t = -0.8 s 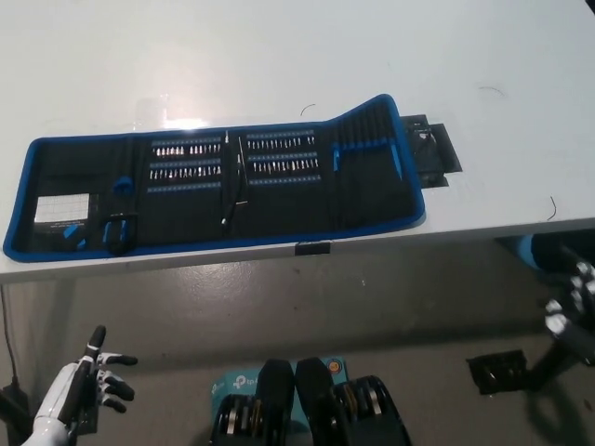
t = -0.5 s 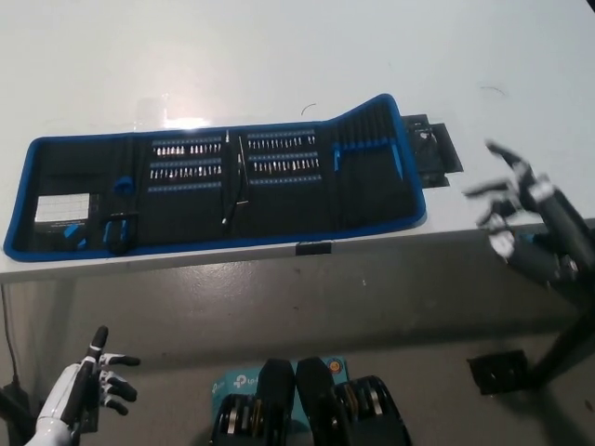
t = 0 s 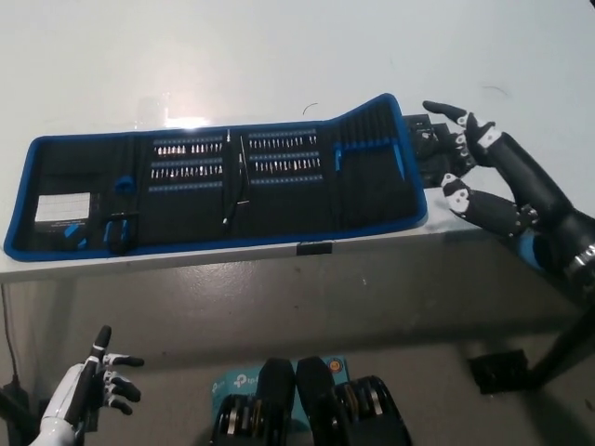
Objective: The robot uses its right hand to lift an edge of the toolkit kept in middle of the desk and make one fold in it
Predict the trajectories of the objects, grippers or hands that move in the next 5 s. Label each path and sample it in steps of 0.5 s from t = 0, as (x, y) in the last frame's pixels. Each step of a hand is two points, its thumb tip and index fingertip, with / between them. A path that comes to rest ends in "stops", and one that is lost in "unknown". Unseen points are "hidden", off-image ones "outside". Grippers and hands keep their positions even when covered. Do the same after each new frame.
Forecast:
black toolkit case with blue trim: (217, 187) (217, 187) (217, 187) (216, 186) (218, 186) (219, 186) (211, 187) (206, 187) (190, 188) (175, 190) (164, 192)
left hand: (107, 327)/(143, 362) (109, 331)/(146, 364) (109, 333)/(146, 366) (106, 333)/(144, 367) (104, 331)/(142, 364) (101, 330)/(141, 361) (102, 331)/(141, 363) (102, 330)/(142, 363) (104, 333)/(142, 366) (108, 326)/(147, 361) (115, 317)/(153, 354)
right hand: (443, 169)/(425, 104) (432, 153)/(432, 93) (454, 134)/(466, 83) (446, 139)/(462, 98) (414, 156)/(429, 120) (417, 163)/(431, 127) (400, 176)/(414, 148) (392, 182)/(404, 160) (361, 169)/(370, 149) (316, 183)/(321, 163) (275, 207)/(276, 186)

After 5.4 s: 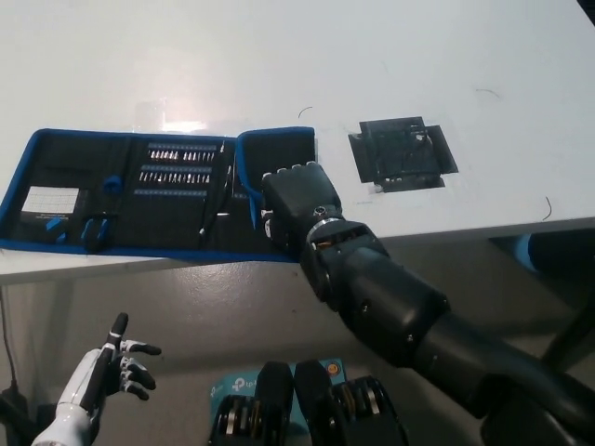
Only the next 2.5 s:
left hand: (124, 315)/(160, 351) (125, 314)/(161, 351) (125, 315)/(161, 357) (125, 318)/(161, 356) (124, 322)/(159, 363) (124, 322)/(160, 362)
right hand: (266, 209)/(267, 190) (266, 204)/(268, 187) (258, 223)/(264, 177) (231, 217)/(239, 165) (370, 115)/(369, 48) (514, 260)/(516, 216)

